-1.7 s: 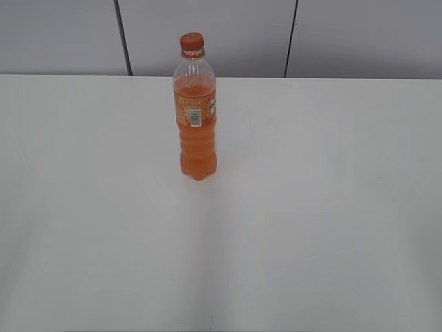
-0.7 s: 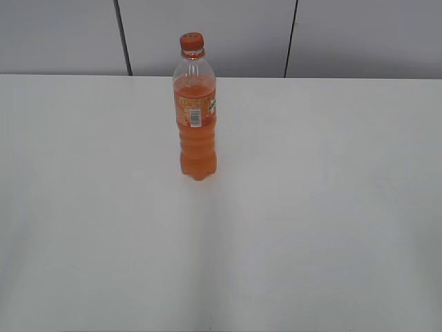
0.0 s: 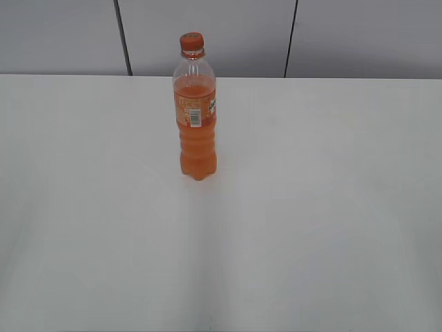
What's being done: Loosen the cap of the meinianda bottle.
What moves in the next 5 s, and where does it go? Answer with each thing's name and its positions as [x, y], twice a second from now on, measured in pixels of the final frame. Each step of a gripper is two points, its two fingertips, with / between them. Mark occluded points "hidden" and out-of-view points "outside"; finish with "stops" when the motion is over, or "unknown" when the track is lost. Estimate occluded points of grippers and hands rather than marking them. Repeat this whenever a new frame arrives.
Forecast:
robot's left gripper: outside outside outside outside outside outside [32, 80]/[66, 94] [81, 119]/[106, 134] [135, 126]/[156, 143] [164, 130]/[186, 149] [183, 124]/[205, 144]

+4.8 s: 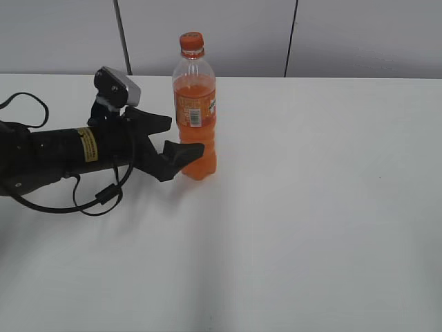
orange Mirinda soda bottle: [196, 114] [196, 114] [196, 114] [198, 116] [207, 123] [221, 144] [225, 156] stops
orange bottle cap: [192, 41] [192, 41] [192, 41] [196, 44] [205, 52] [219, 71] [225, 83] [226, 87] stops
robot's left gripper: [177, 126]/[199, 146] [192, 116]/[214, 135] [205, 117]/[225, 137] [207, 119]/[222, 133] [216, 123]/[229, 139] [239, 147]/[247, 167] [242, 163]/[247, 185] stops
robot's right gripper: outside outside outside outside outside outside outside outside outside outside [296, 26]/[328, 20]

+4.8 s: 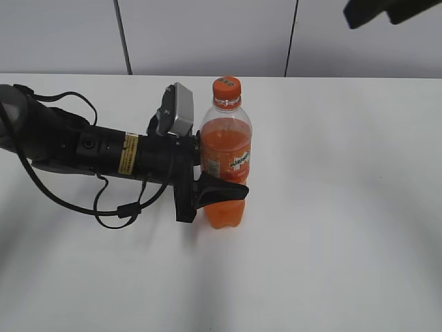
orange bottle cap: [227, 88] [227, 89] [227, 90] [227, 91] [227, 90] [227, 90] [225, 89] [225, 75] [233, 45] hidden hidden
robot's right gripper: [341, 15]/[374, 12] [240, 62]/[272, 53] [216, 92]/[247, 81] [219, 86]/[249, 74] [219, 96]/[239, 88] [226, 101]/[228, 83] [229, 103]/[219, 84] [230, 86]/[220, 66] [249, 40]/[243, 16] outside outside

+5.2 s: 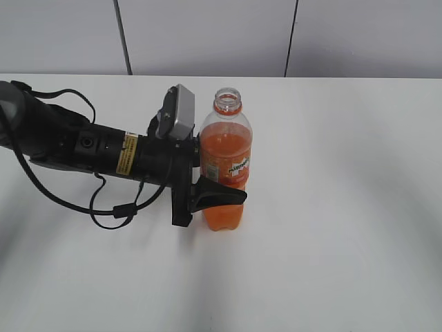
orange bottle cap: hidden hidden hidden [419, 124] [390, 164] [379, 175] [375, 174] stops
robot's left gripper: [243, 170]/[245, 194] [243, 170]/[245, 194] [243, 170]/[245, 194] [243, 170]/[245, 194] [243, 170]/[245, 194] [243, 169]/[245, 193] [242, 169]/[245, 193] [237, 164]/[242, 196] [198, 171]/[198, 202] [157, 136]/[162, 166] [51, 83]/[80, 99]
robot's right gripper: outside outside outside [395, 133]/[412, 133] [374, 170]/[389, 171] [370, 178]/[385, 179] [361, 176]/[394, 177] [368, 155]/[401, 156] [383, 113]/[419, 114] [407, 67]/outside [423, 45]/outside

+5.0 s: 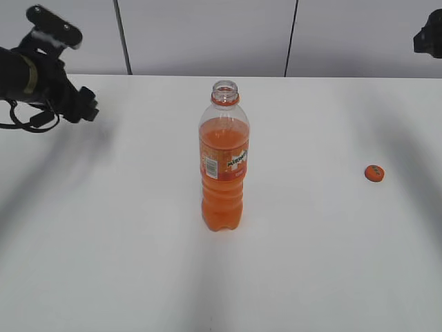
robot's left gripper: [51, 83]/[80, 99] [12, 64]/[43, 77] outside/[23, 46] outside/[3, 2] outside outside outside outside stops
robot's right gripper: [423, 45]/outside [440, 16]/outside outside outside outside outside outside outside stops

